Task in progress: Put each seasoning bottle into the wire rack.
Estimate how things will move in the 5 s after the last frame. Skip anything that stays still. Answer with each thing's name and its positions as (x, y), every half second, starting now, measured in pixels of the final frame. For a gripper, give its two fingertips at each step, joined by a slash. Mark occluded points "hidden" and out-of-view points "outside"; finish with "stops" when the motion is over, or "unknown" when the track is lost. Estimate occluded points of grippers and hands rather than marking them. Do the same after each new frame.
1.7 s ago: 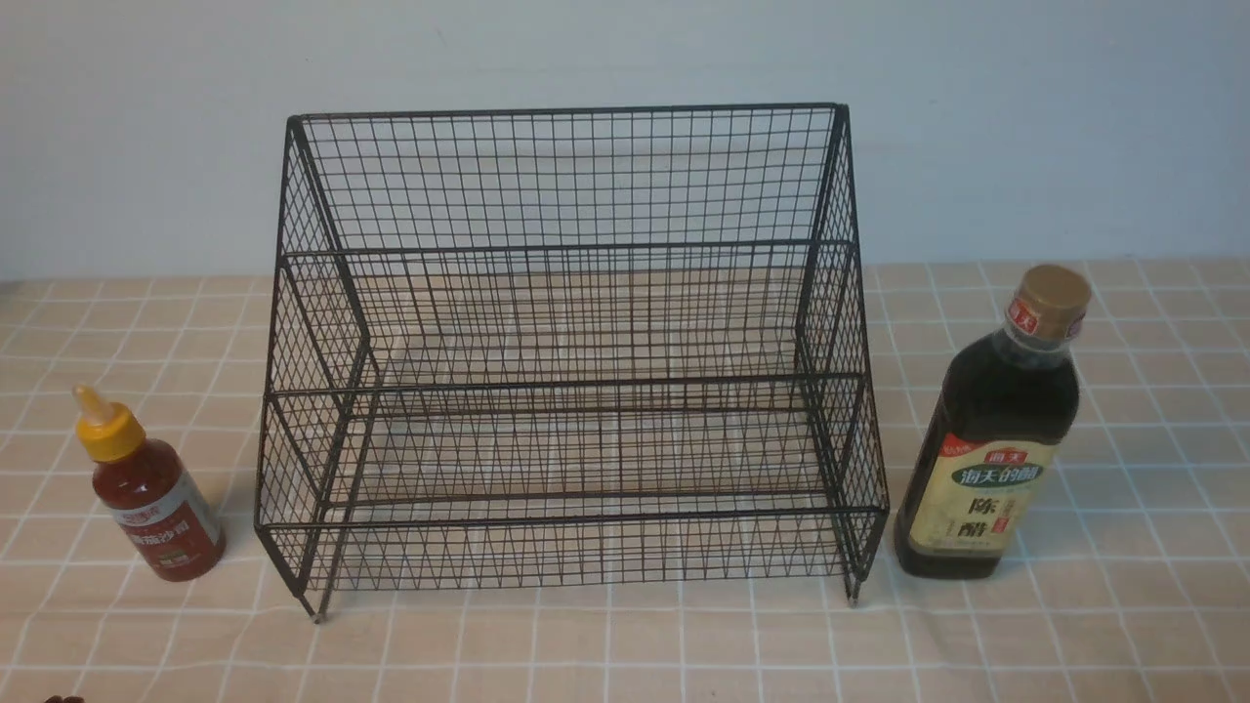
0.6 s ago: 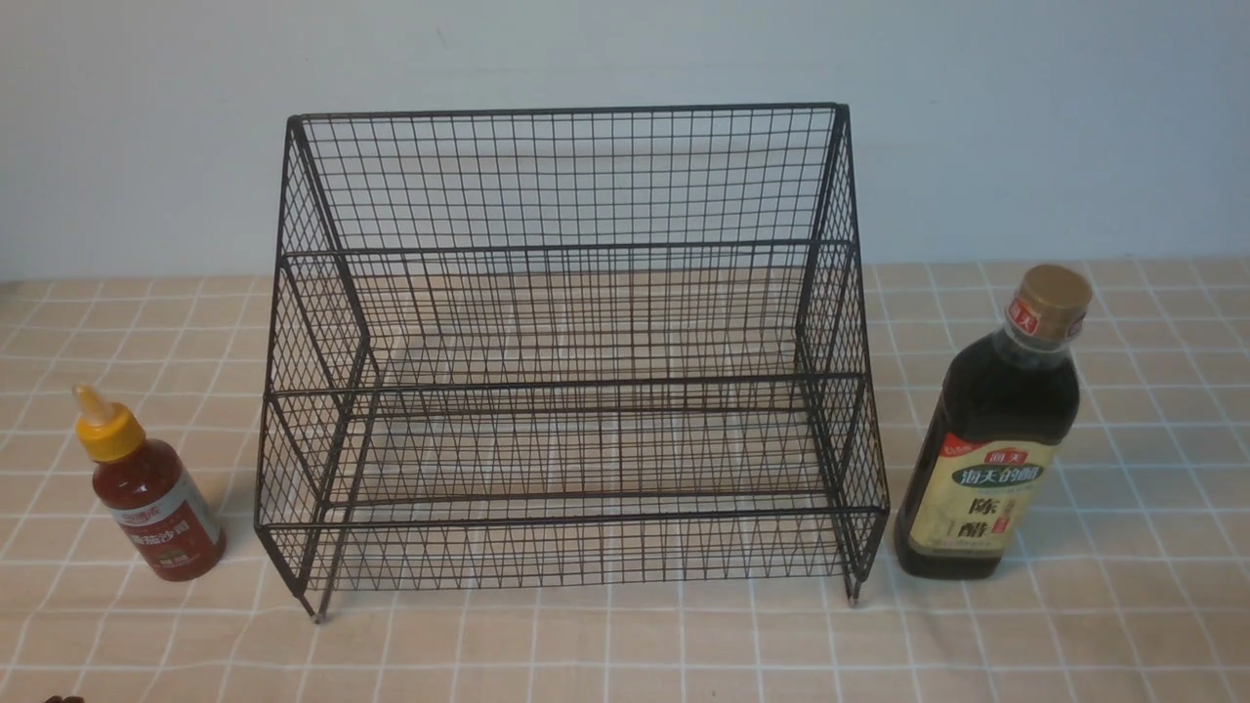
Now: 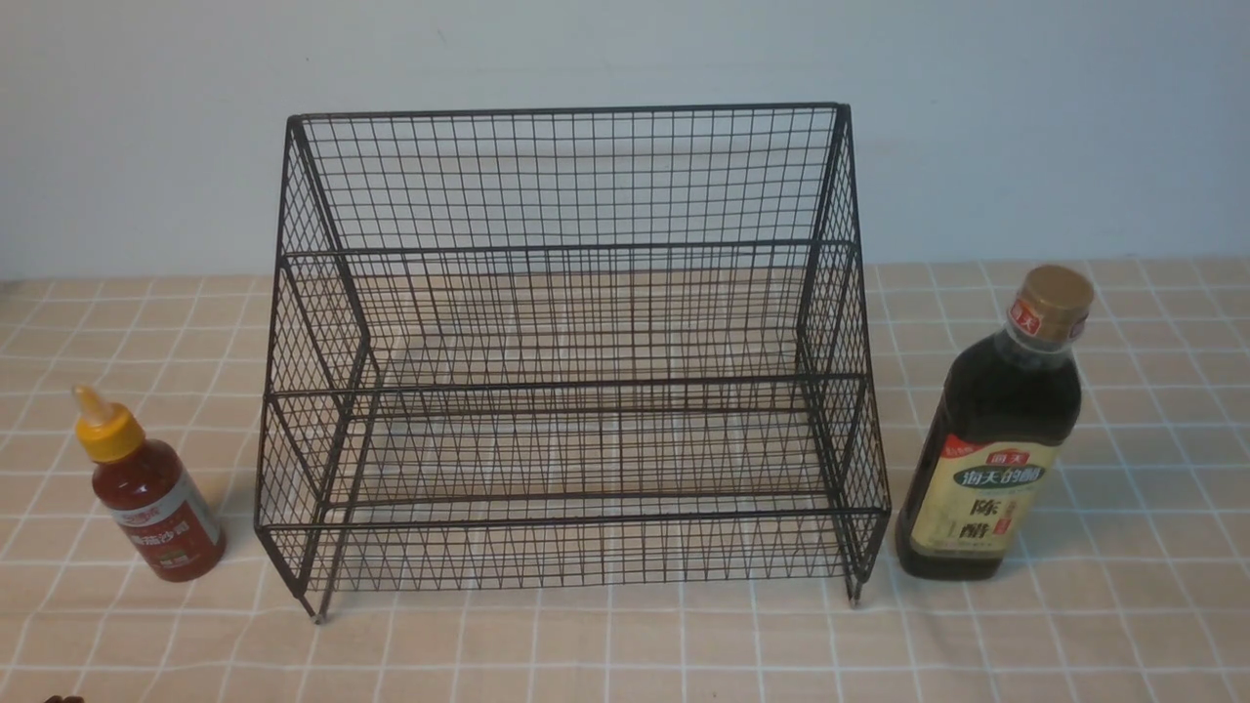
dark vinegar bottle: (992, 430) (992, 430) (992, 430) (996, 430) (1013, 423) (1047, 297) (983, 126) (770, 137) (784, 223) (782, 297) (775, 314)
robot's right gripper: outside outside (1152, 195)/(1202, 199) (982, 301)/(1074, 284) (1017, 335)/(1073, 325) (1094, 117)/(1160, 105) outside outside (766, 132)/(817, 119) (761, 191)/(811, 182) (763, 34)/(844, 26)

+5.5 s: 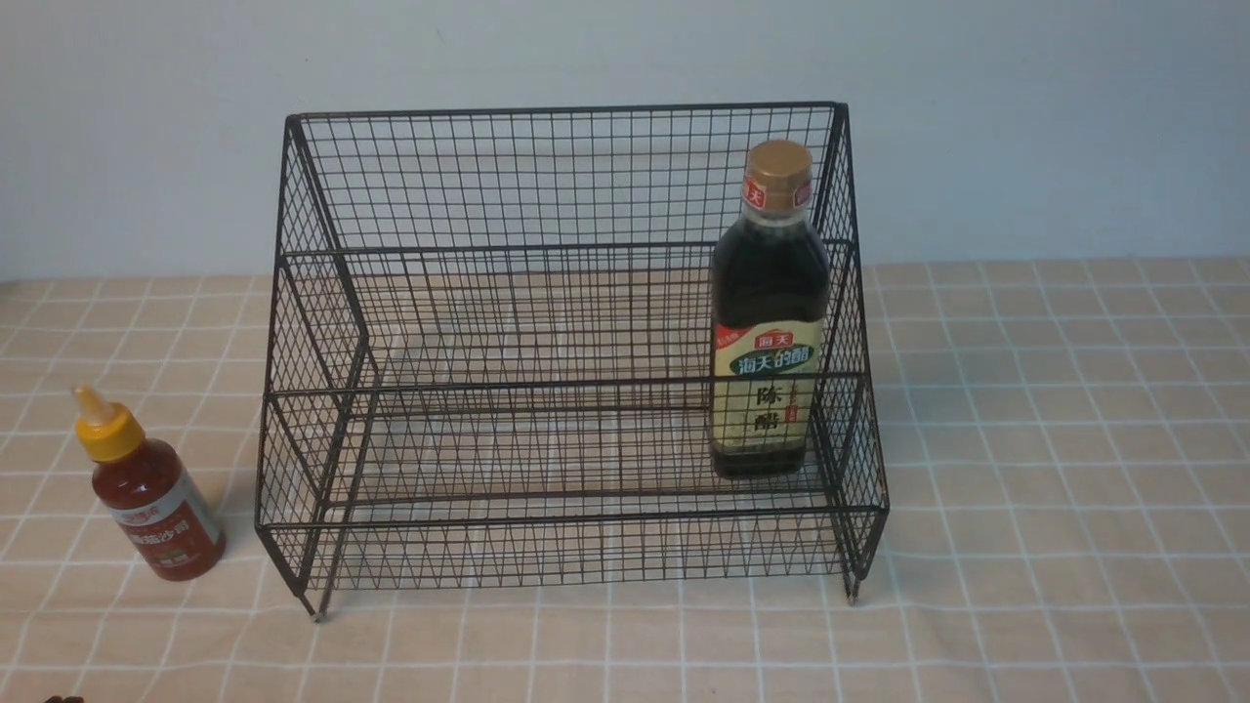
robot's left gripper: outside outside outside outside outside outside (35, 644)/(35, 644) outside outside (66, 404)/(69, 404) (51, 366)/(103, 369)

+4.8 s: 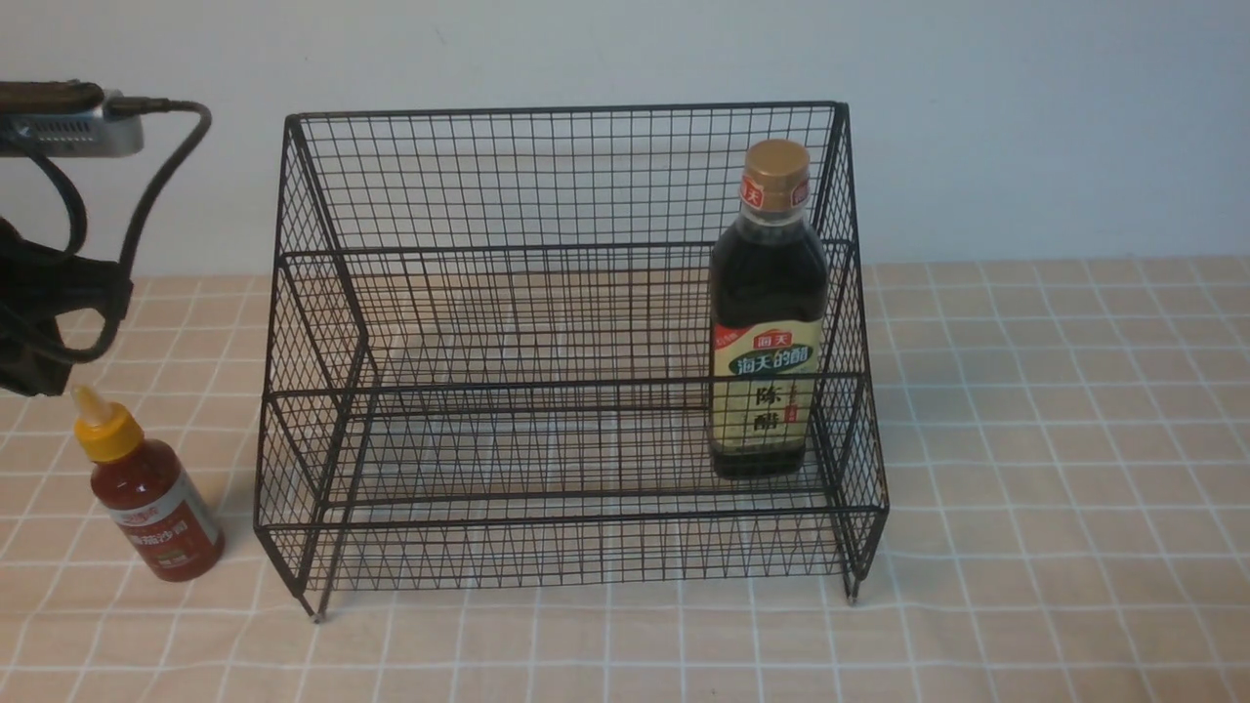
red sauce bottle with yellow cap: (150, 494) (150, 494) (150, 494) (105, 401) (167, 308) (342, 381) (416, 465) (434, 480) stops
robot's left gripper: (45, 373)/(56, 373) (22, 382)/(147, 394) (81, 438)/(160, 444) (44, 358)/(101, 358) (52, 180)/(123, 186) (329, 310)/(383, 320) (385, 382)/(433, 391) (399, 408)/(460, 418) (358, 246)/(420, 251) outside outside

